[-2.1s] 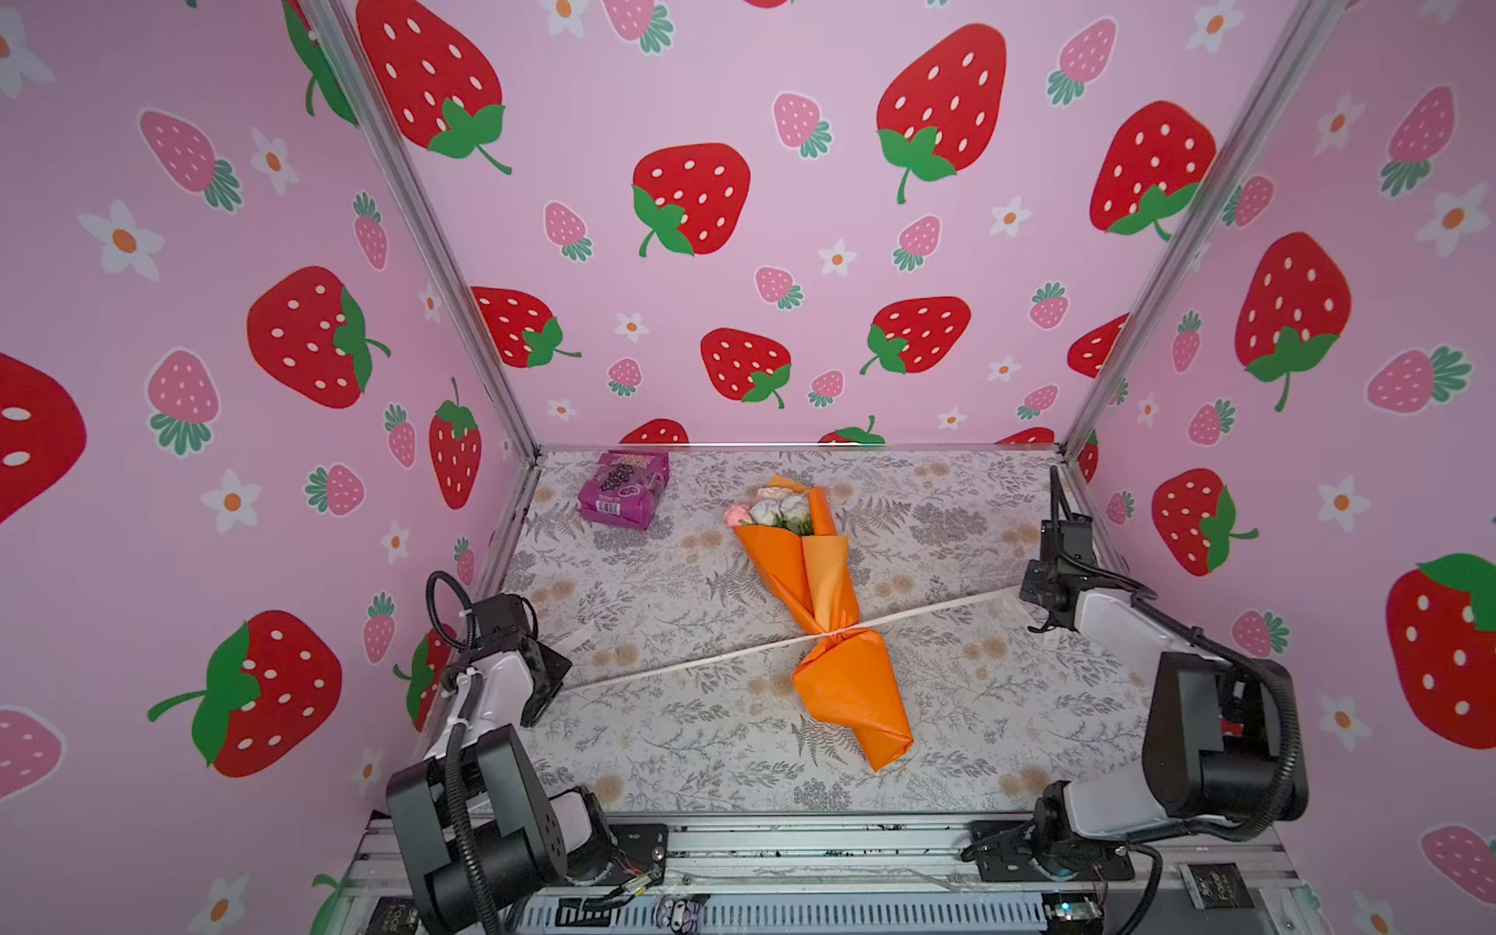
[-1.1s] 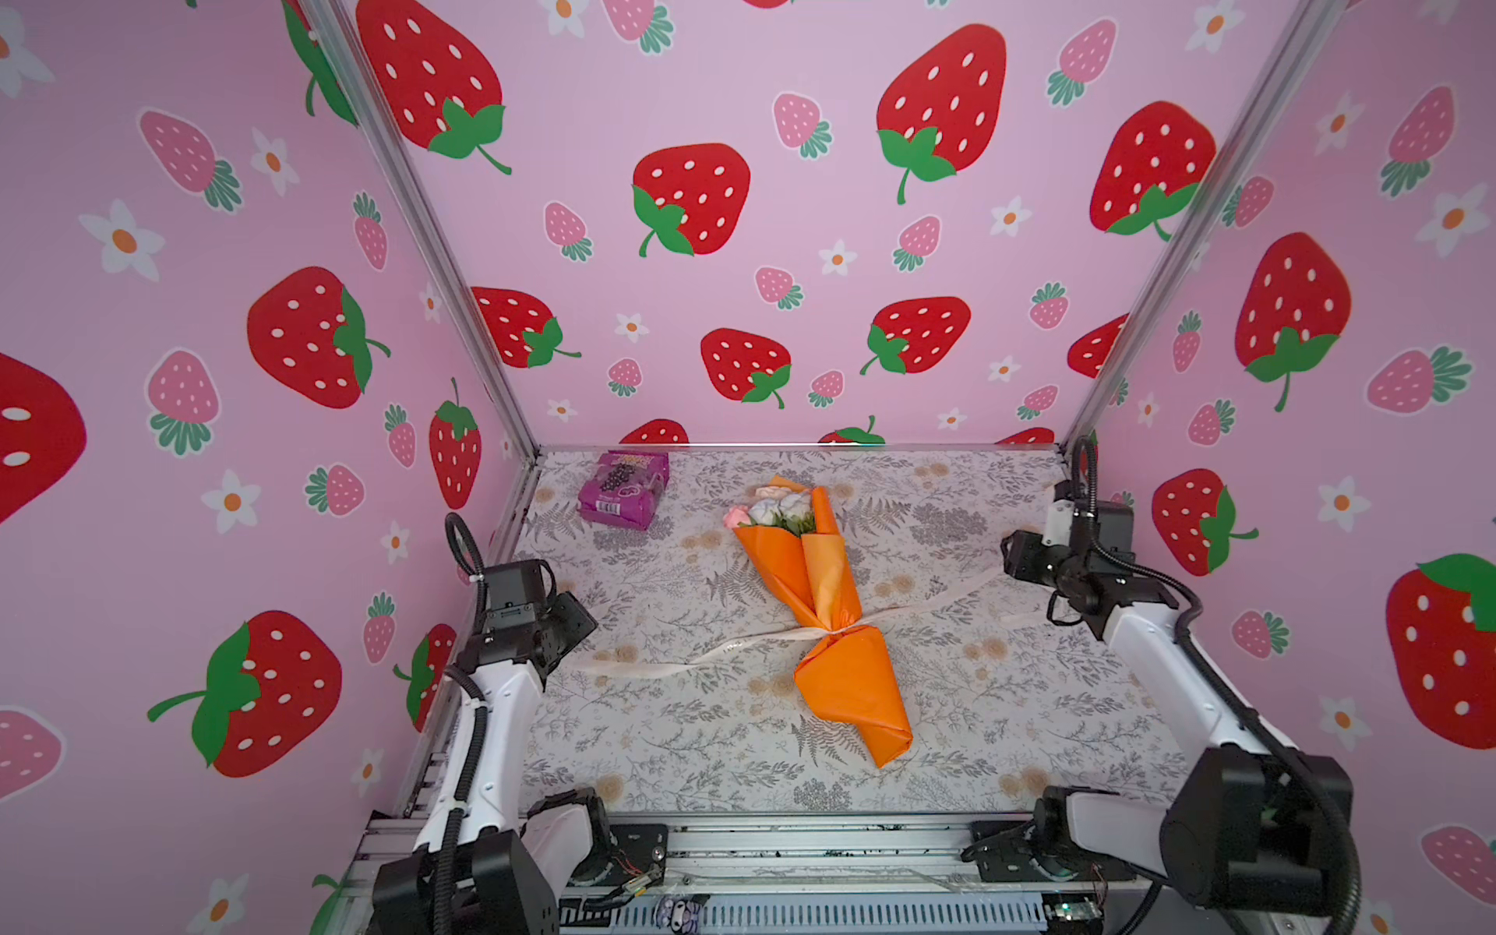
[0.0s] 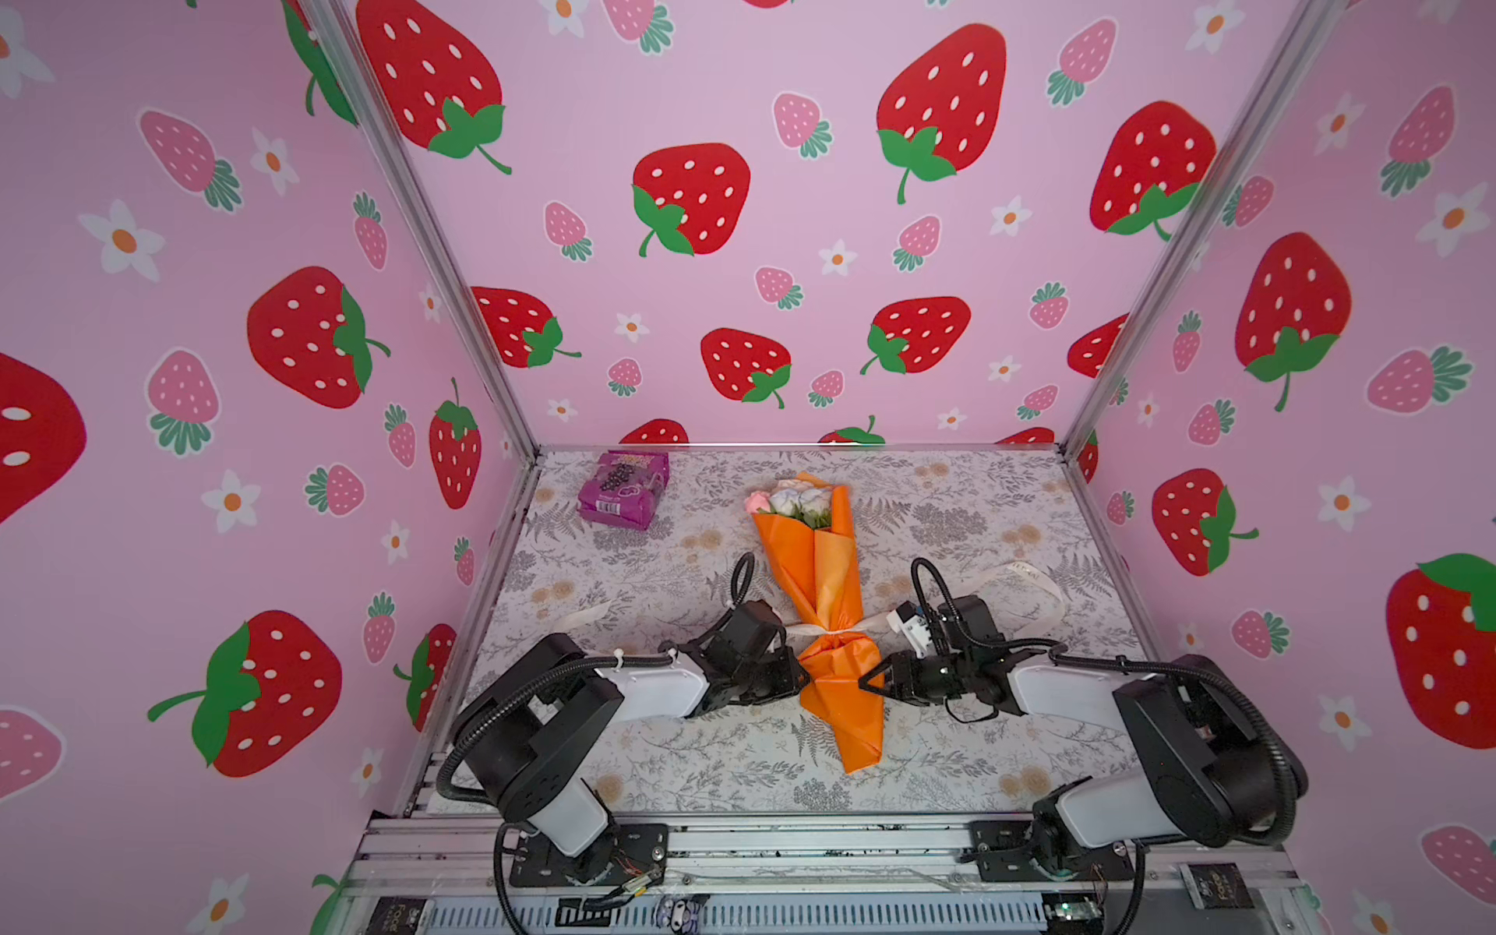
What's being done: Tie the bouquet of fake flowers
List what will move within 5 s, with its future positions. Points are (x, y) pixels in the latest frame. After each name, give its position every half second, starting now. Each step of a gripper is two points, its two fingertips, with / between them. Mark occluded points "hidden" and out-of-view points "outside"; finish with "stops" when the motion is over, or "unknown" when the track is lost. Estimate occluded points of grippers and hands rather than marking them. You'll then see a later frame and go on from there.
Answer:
orange-wrapped flower bouquet: (825, 610) (848, 606) (851, 605) (851, 605) (853, 605) (863, 601) stops
pale pink ribbon: (823, 631) (827, 625) (824, 623) (823, 622) (826, 621) (839, 617) stops
robot's left gripper: (798, 679)/(809, 676) (774, 651)/(794, 645) (685, 641)/(717, 632) (717, 620)/(747, 633) (712, 627)/(740, 645) (711, 631)/(738, 649) (722, 631)/(748, 650) (733, 637)/(758, 656) (745, 644)/(769, 663) (752, 664)/(768, 680) (762, 641)/(763, 641)
robot's right gripper: (859, 685)/(871, 691) (868, 659)/(887, 668) (949, 616)/(975, 632) (935, 611)/(959, 626) (862, 664)/(883, 675) (892, 670)/(913, 678) (904, 651)/(927, 658) stops

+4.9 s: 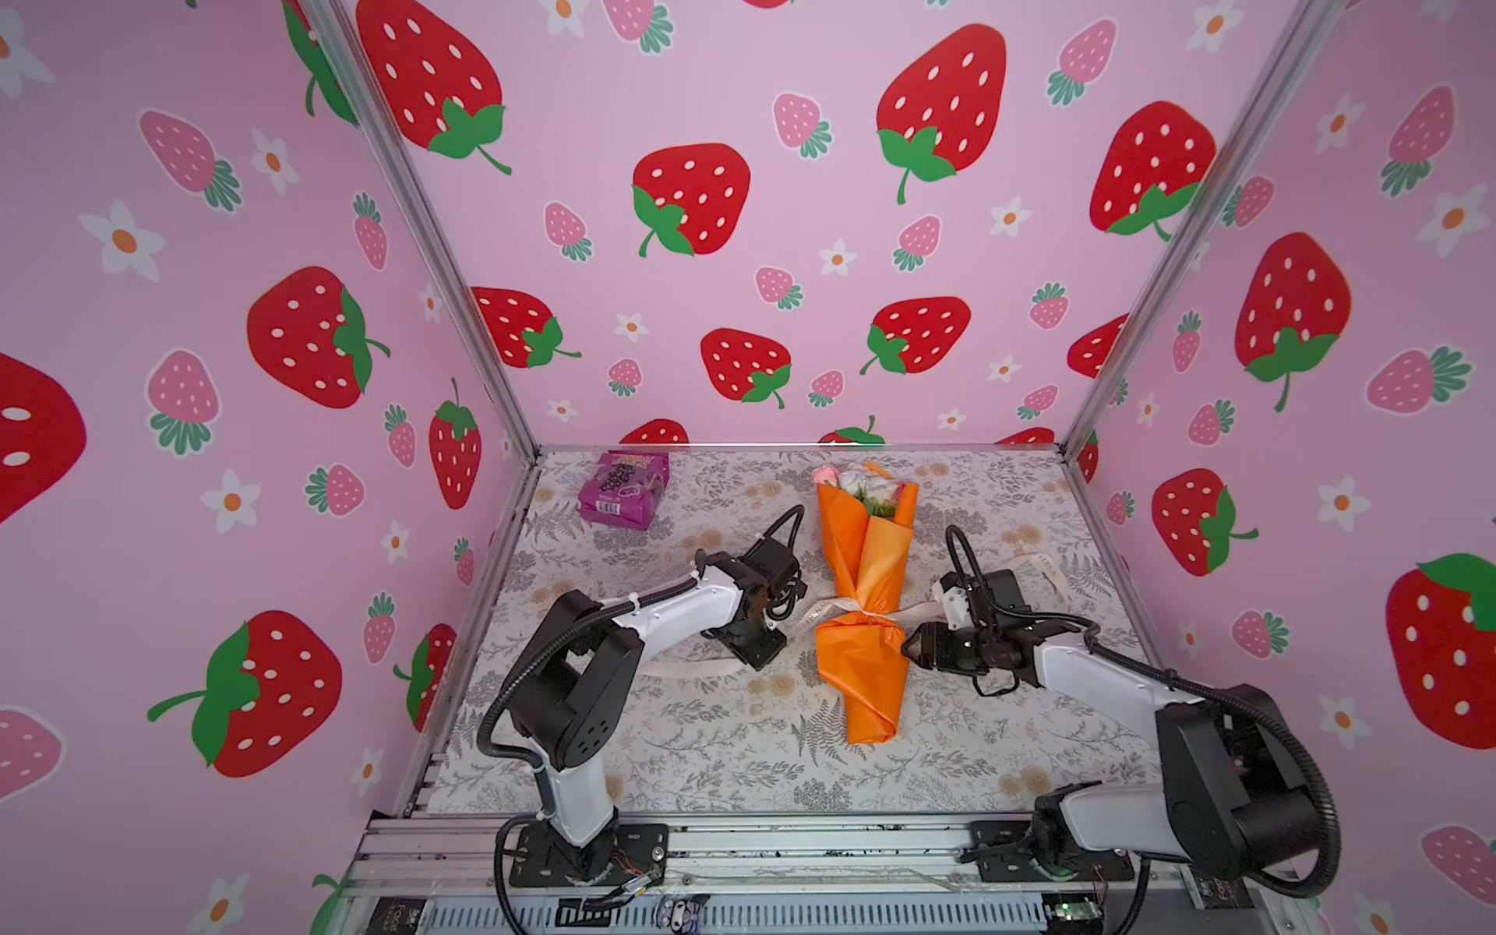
robot's left gripper: (759, 652)/(759, 652) (785, 568)/(785, 568) (813, 534)/(813, 534) (819, 536)/(819, 536) (802, 553)/(815, 562) (816, 575)/(833, 592) (829, 568)/(846, 589) (841, 580)/(842, 581) (833, 558)/(833, 558) (830, 568)/(830, 568) (828, 577)/(828, 577)
robot's right gripper: (903, 647)/(926, 655) (900, 599)/(922, 601) (839, 595)/(859, 573) (831, 575)/(848, 560) (841, 556)/(841, 556) (844, 556)/(844, 556) (846, 557)/(847, 556) (849, 558)/(852, 555) (936, 558)/(957, 564) (988, 563)/(1012, 578) (998, 563)/(1003, 566)

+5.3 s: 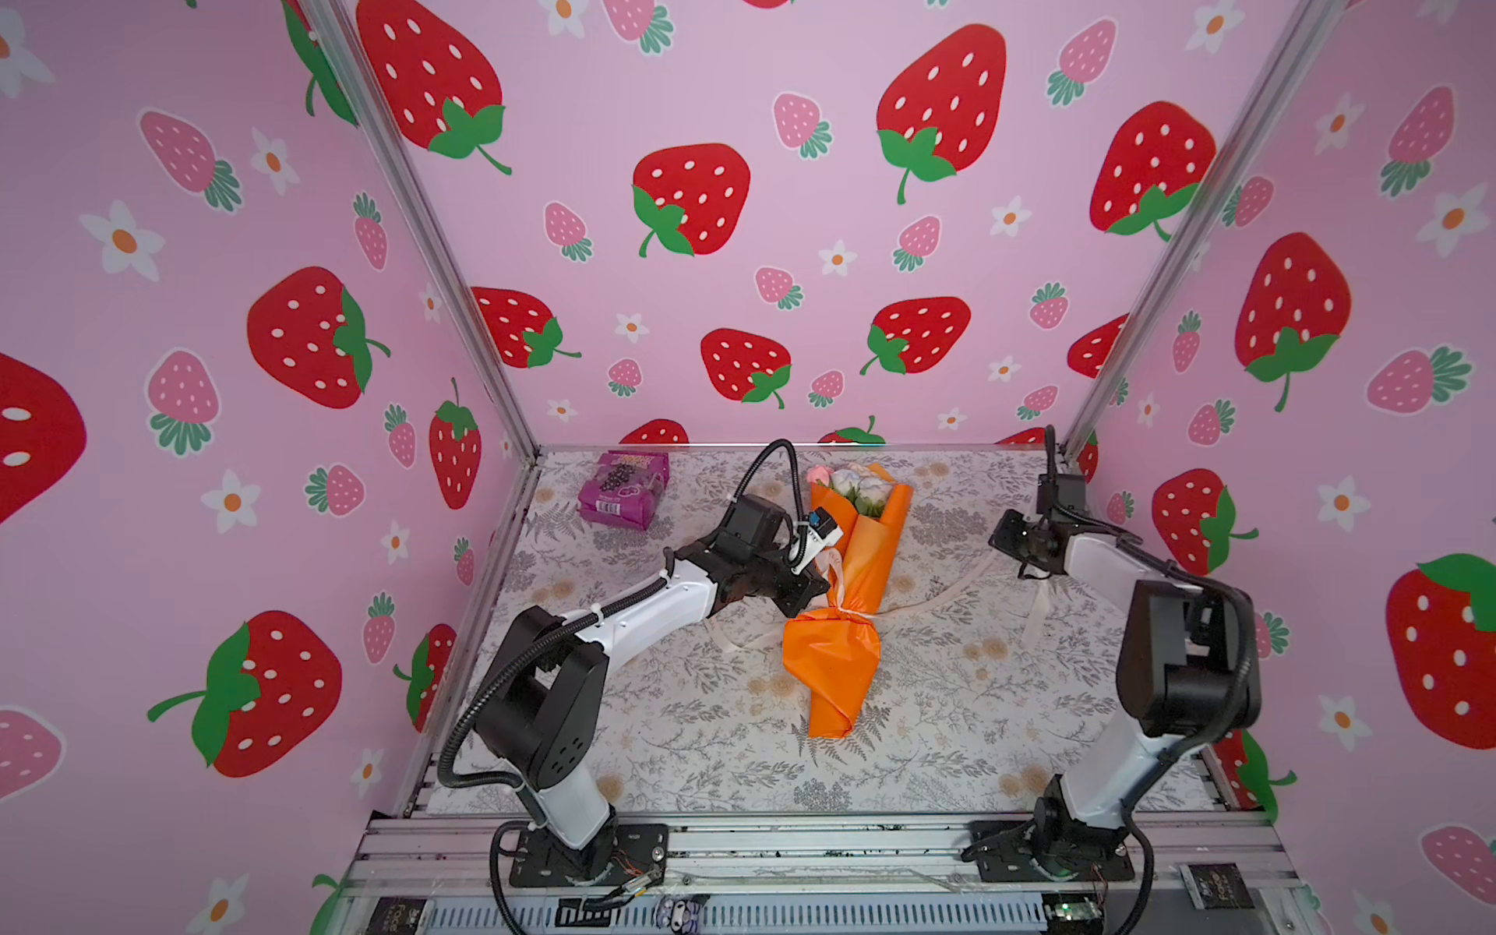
pale pink ribbon: (867, 608) (852, 590) (843, 589) (837, 591) (837, 591) (837, 591) (832, 589) stops
robot's left gripper: (828, 586)/(828, 586) (828, 594)/(828, 594) (831, 597)/(831, 597) (830, 597)/(830, 598) (828, 598)/(828, 598) (827, 604)/(827, 604) (802, 592)/(820, 616) (716, 623)/(747, 622) (747, 565)/(776, 565) (754, 564)/(781, 568) (766, 570)/(783, 573)
robot's right gripper: (1002, 531)/(1002, 531) (839, 440)/(839, 440) (786, 517)/(789, 516) (807, 543)/(823, 539) (840, 563)/(856, 573) (808, 569)/(822, 581) (829, 582)/(829, 582) stops

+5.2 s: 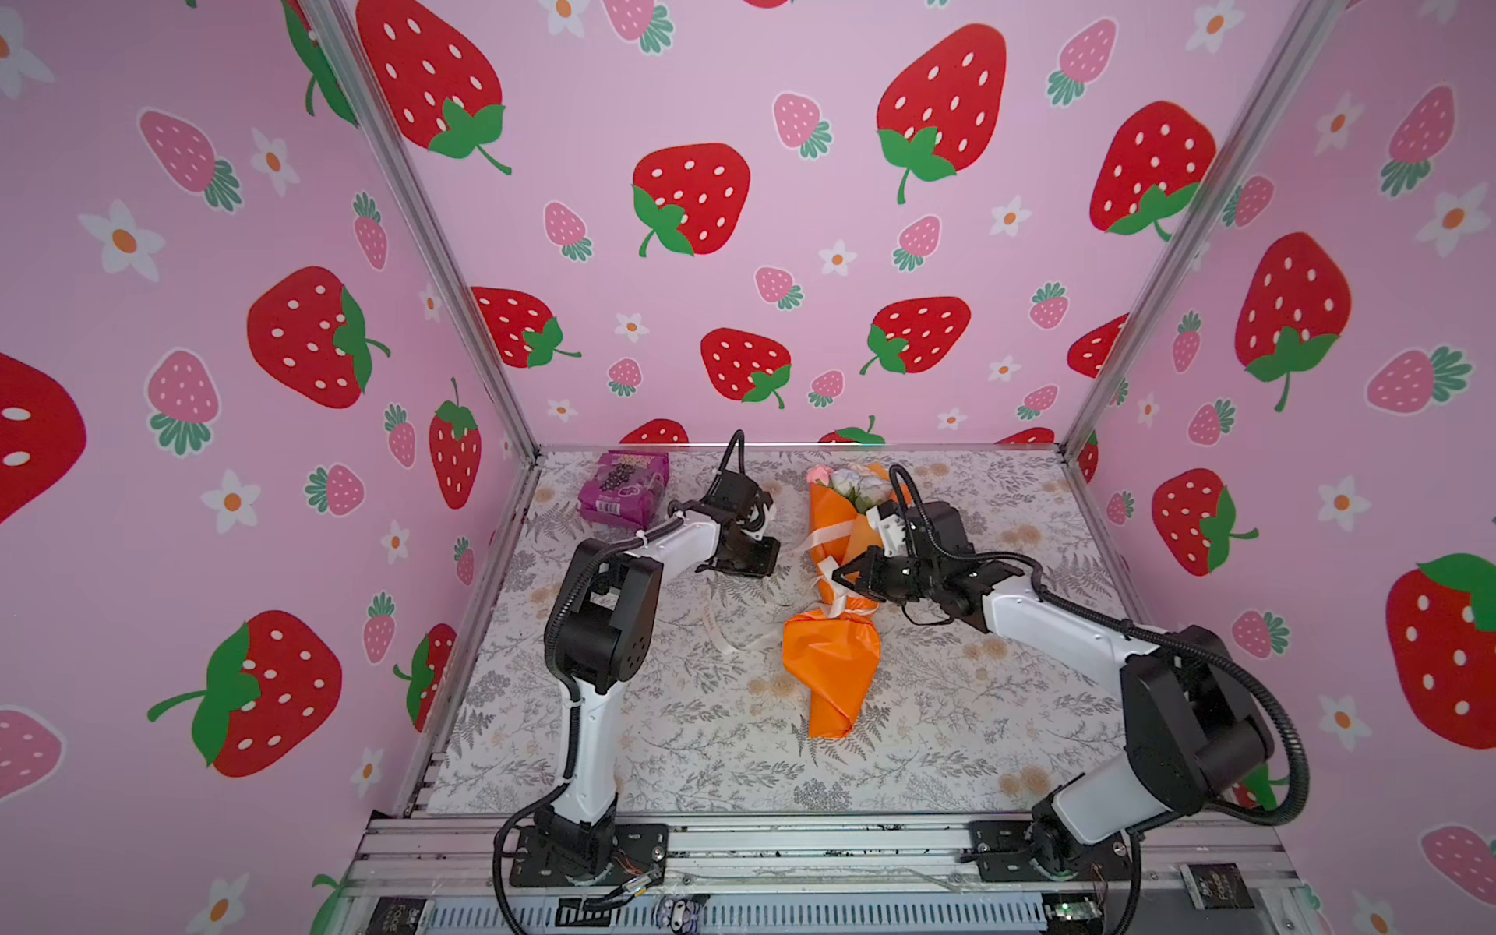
pale pink ribbon: (825, 584) (823, 575) (841, 594) (851, 617) stops
robot's left gripper: (774, 568)/(774, 568) (768, 552)/(768, 552) (837, 631)/(837, 631) (864, 664)/(863, 672) (823, 571)/(837, 597) (826, 591)/(845, 604) (846, 587)/(857, 594) (837, 579)/(837, 579) (828, 580)/(828, 580) stops
robot's right gripper: (834, 574)/(836, 575) (848, 566)/(849, 567) (842, 558)/(843, 559) (841, 560)/(843, 561) (837, 565)/(838, 566) (832, 563)/(834, 564) (830, 562)/(832, 564) (855, 569)/(869, 576) (845, 629)/(865, 626) (854, 637)/(861, 633) (930, 604)/(932, 604)

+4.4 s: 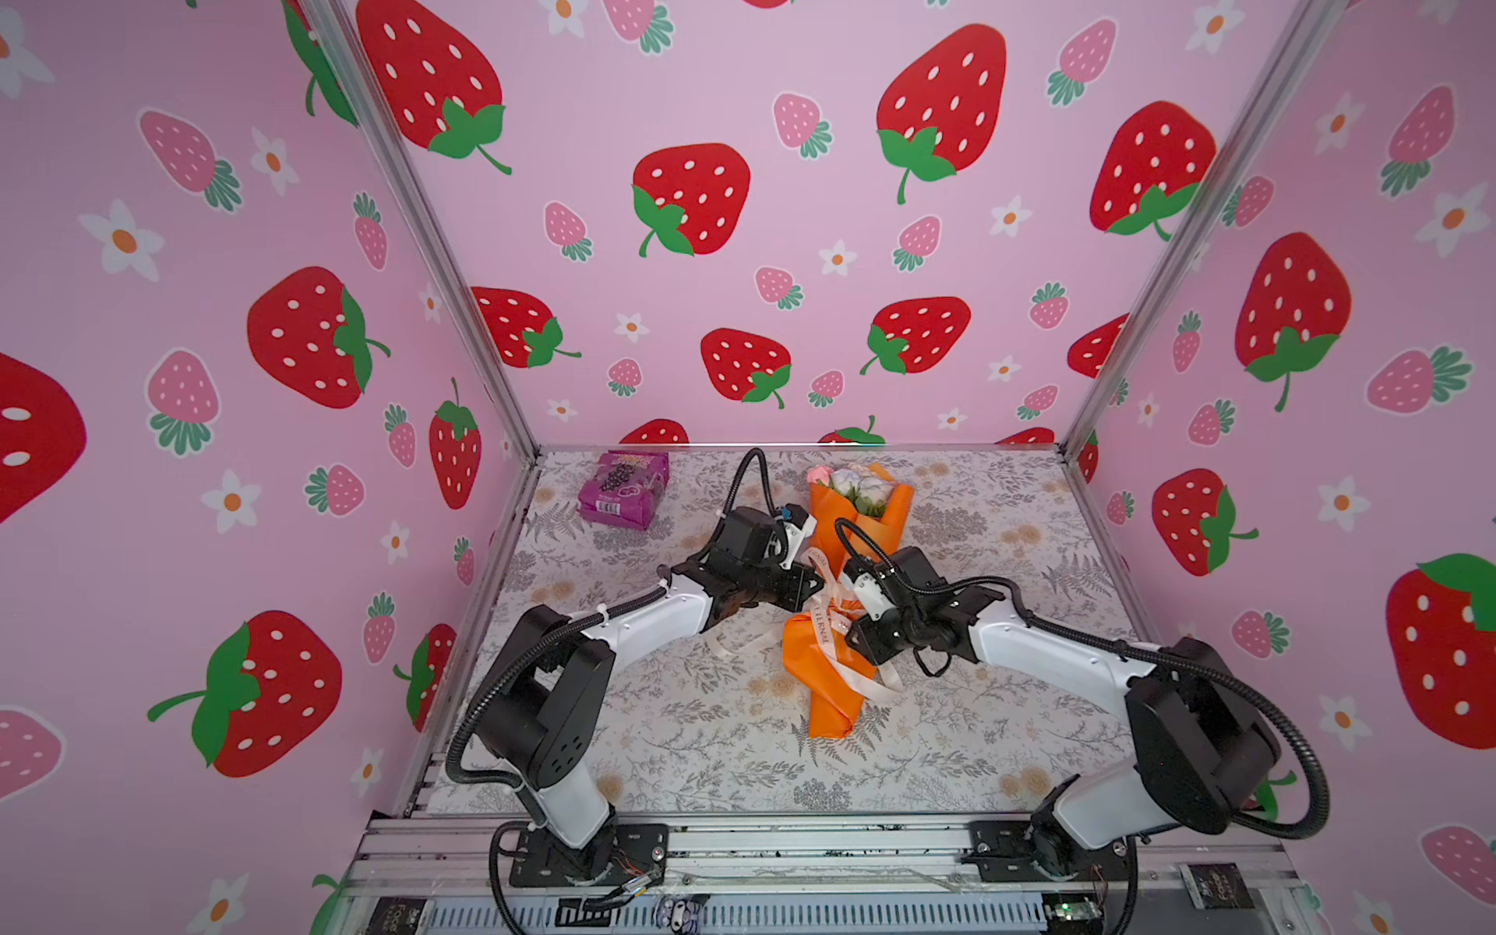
robot's left gripper: (822, 582)/(822, 582) (821, 583)/(821, 583) (819, 588)/(819, 588) (818, 592)/(818, 592) (818, 595)/(818, 595) (817, 594)/(817, 594) (786, 609)/(789, 609) (763, 603)/(773, 604) (809, 561)/(823, 574) (838, 576)/(848, 594) (838, 583)/(845, 600)
robot's right gripper: (848, 639)/(861, 633) (893, 608)/(895, 608) (937, 617)/(960, 625) (860, 681)/(887, 669) (855, 678)/(876, 666) (868, 653)/(869, 652) (875, 623)/(876, 623) (865, 627)/(867, 627) stops

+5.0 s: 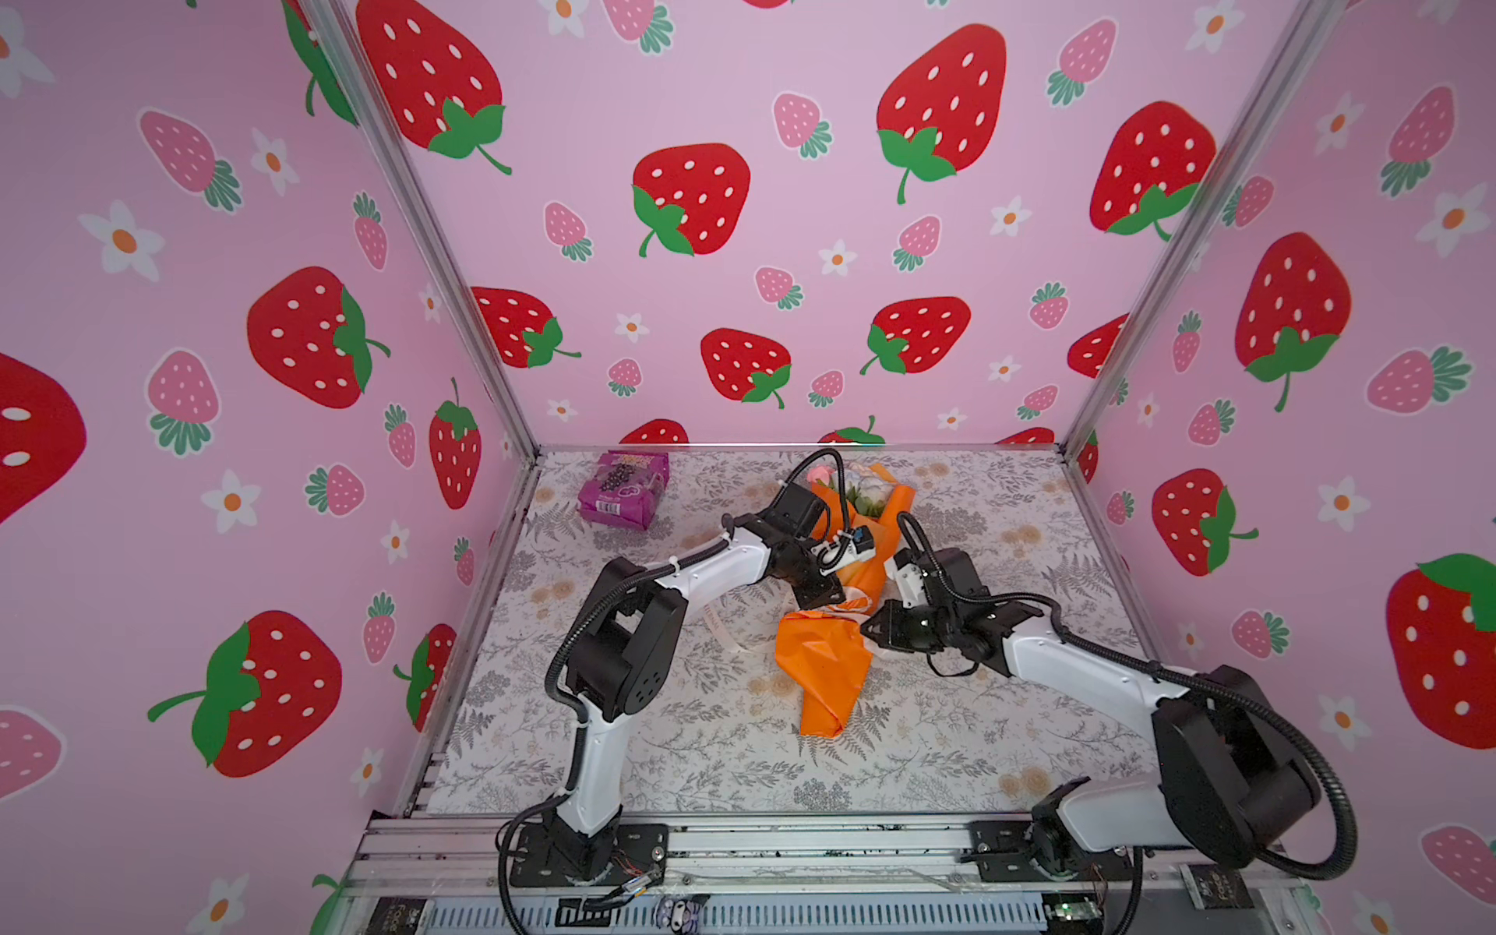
pale pink ribbon: (827, 608) (832, 608) (832, 608) (839, 620) (846, 631) stops
robot's left gripper: (838, 583)/(845, 600) (844, 593)/(844, 593) (844, 582)/(844, 582) (851, 609)/(851, 609) (848, 634)/(848, 634) (846, 643)/(846, 643) stops
robot's right gripper: (862, 628)/(864, 629) (863, 630)/(865, 631) (858, 634)/(860, 636) (847, 624)/(849, 626) (857, 630)/(870, 644) (860, 593)/(870, 599) (833, 609)/(845, 612) (835, 622)/(849, 623) (838, 625)/(850, 625) (846, 618)/(849, 618) (848, 598)/(856, 599)

